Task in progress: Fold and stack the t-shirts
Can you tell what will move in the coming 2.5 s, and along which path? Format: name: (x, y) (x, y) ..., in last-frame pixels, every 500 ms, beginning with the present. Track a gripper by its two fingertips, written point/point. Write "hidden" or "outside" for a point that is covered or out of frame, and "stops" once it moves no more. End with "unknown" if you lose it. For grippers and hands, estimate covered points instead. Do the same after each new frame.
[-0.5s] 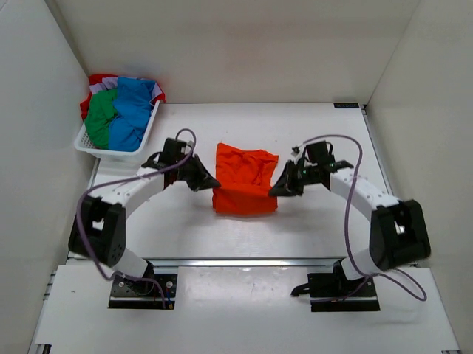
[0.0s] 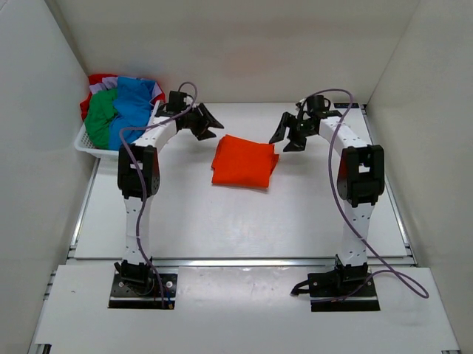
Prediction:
orange t-shirt: (244, 162) (244, 162) (279, 148) (325, 131) (335, 126) (338, 125)
robot's left gripper: (216, 136)/(223, 128) (208, 160)/(214, 150) (208, 170)/(214, 161) (213, 177)/(219, 168) (213, 184)/(224, 173) (209, 183)/(220, 174)
robot's right gripper: (269, 143)/(283, 150) (259, 164)/(272, 171) (289, 154)/(292, 154) (347, 137)/(349, 136) (356, 129)/(370, 127) (343, 107)/(370, 103)

